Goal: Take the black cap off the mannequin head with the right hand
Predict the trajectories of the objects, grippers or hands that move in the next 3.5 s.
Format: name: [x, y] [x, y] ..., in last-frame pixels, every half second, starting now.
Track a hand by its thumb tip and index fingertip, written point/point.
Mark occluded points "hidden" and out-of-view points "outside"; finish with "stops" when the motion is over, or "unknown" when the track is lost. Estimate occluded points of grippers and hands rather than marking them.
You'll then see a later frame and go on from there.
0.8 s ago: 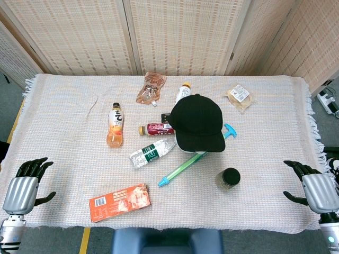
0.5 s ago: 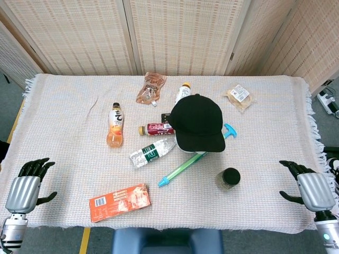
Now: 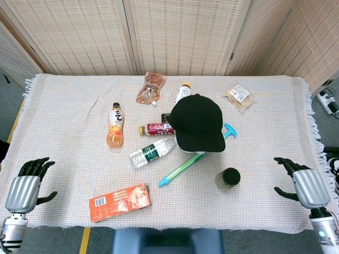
black baseball cap: [197, 123] [197, 123] [197, 124] [197, 115] [210, 96] [240, 108] [256, 126] [252, 134]
right robot hand: [274, 188]/[274, 158] [237, 167]/[235, 140] [218, 155]/[218, 139] [216, 139]/[219, 130] [229, 116]/[233, 109] [253, 125]/[254, 115] [264, 140]/[262, 128] [256, 148]/[253, 138]

